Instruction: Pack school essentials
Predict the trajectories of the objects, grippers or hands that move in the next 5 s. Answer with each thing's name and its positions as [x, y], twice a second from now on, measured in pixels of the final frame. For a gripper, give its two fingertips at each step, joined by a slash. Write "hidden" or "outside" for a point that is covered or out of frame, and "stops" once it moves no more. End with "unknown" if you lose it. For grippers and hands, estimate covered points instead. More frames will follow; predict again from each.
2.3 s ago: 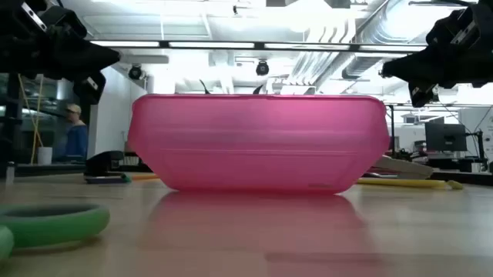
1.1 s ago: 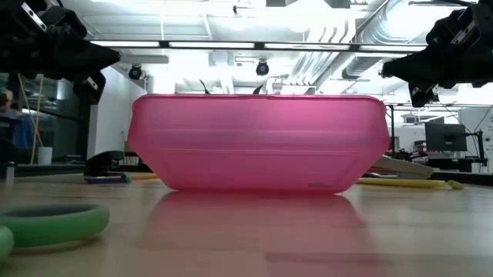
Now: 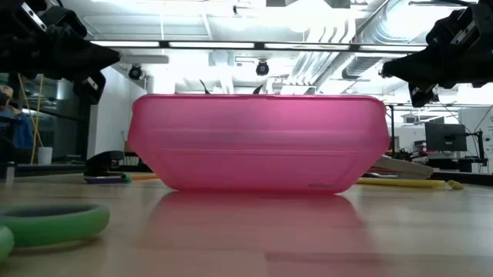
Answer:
robot's right gripper: [383, 70]/[383, 70] [383, 70]/[383, 70] [383, 70]/[383, 70] [383, 70]/[383, 70] [383, 70]/[383, 70] [383, 70]/[383, 70] [383, 70]/[383, 70] [383, 70]/[383, 70] [383, 70]/[383, 70] [383, 70]/[383, 70] outside

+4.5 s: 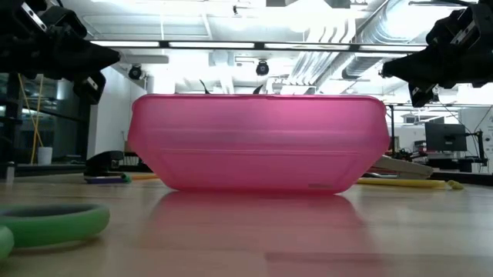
yellow utility knife: [398, 182] [398, 182] [398, 182] [398, 182] [398, 182] [398, 182] [393, 182] [386, 182] stops
robot's left gripper: [118, 58]/[118, 58] [119, 58]/[119, 58] [121, 1]/[121, 1] outside outside outside stops
robot's right gripper: [383, 70]/[383, 70] outside outside outside [389, 87]/[398, 101] [429, 166]/[449, 167] [420, 188]/[439, 186] [392, 179]/[413, 182] [370, 183]/[391, 186] [360, 183]/[380, 186] [375, 189]/[383, 189]

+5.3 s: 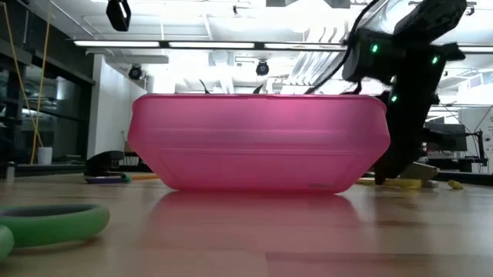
yellow utility knife: [386, 182] hidden [286, 13] [276, 37] hidden hidden hidden hidden hidden hidden hidden
green-handled scissors: [42, 228] [42, 228] [42, 228] [42, 228] [42, 228] [42, 228] [42, 228] [42, 228] [42, 228] [33, 196] [23, 164]
robot's left gripper: outside outside outside outside outside outside outside outside [13, 55]/outside [26, 229]/outside outside
robot's right gripper: [380, 182]/[382, 183] [310, 83]/[310, 83] outside [267, 53]/[267, 53] [287, 140]/[287, 140] [287, 115]/[289, 129] [301, 17]/[309, 36] outside/[325, 5] outside/[325, 20] [320, 2]/[326, 25] [320, 2]/[326, 25]

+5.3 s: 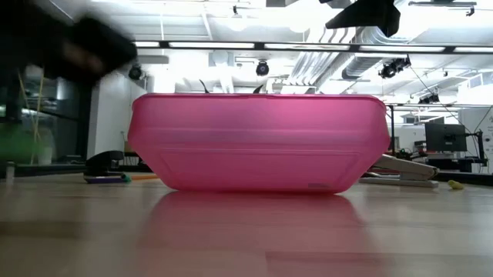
pink plastic pencil box: [259, 143] [259, 143] [259, 143] [259, 143] [259, 143] [243, 174] [240, 176] stops
green-handled scissors: [17, 145] [92, 33] [178, 6] [192, 18] [269, 48] [260, 100] hidden hidden hidden hidden hidden
robot's left gripper: outside outside outside outside [293, 39]/[294, 33] [292, 96]/[293, 87] [287, 75]/[286, 50] outside outside stops
robot's right gripper: [320, 2]/[326, 25] [321, 1]/[327, 26] outside outside outside outside outside outside outside [332, 56]/[347, 66] [407, 123]/[422, 123]

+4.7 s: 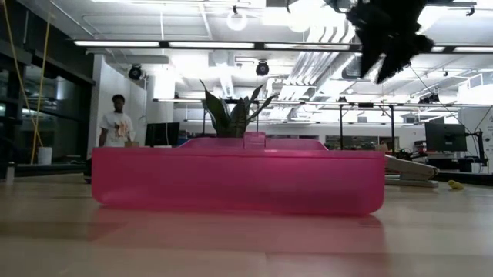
pink plastic pencil box: [238, 176] [238, 176] [238, 176] [238, 176] [238, 176] [238, 176] [238, 176] [243, 176] [256, 177] [261, 178] [261, 178]
gray stapler: [400, 172] [400, 172] [400, 172] [398, 168] [362, 110] [310, 26] hidden [267, 69] [314, 122] [317, 153] [316, 158]
robot's right gripper: [363, 79]/[378, 84] [407, 142]/[420, 141] [412, 171]/[420, 170] [402, 173]/[409, 173] [369, 114]/[373, 116] outside outside [284, 70]/[284, 85] [332, 132]/[331, 144] [339, 125]/[333, 152] [328, 52]/[317, 88]

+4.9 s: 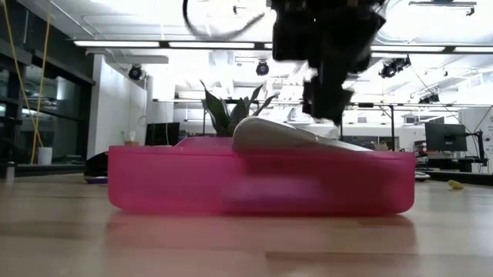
pink plastic pencil box: [261, 178] [261, 178] [261, 178] [260, 175] [262, 173] [262, 173] [262, 173] [262, 173] [269, 173] [276, 173] [276, 173]
gray stapler: [316, 158] [316, 158] [316, 158] [297, 165] [295, 164] [294, 166] [293, 185] [295, 185] [309, 185] [322, 185] [322, 185]
robot's right gripper: [330, 86]/[322, 117] [345, 82]/[343, 87] [329, 131]/[329, 131] [295, 147]/[295, 147] [280, 122]/[280, 122] [284, 145]/[284, 145] [275, 136]/[275, 136] [203, 149]/[203, 149] [238, 178]/[238, 178] [234, 102]/[234, 102] [279, 7]/[279, 7]

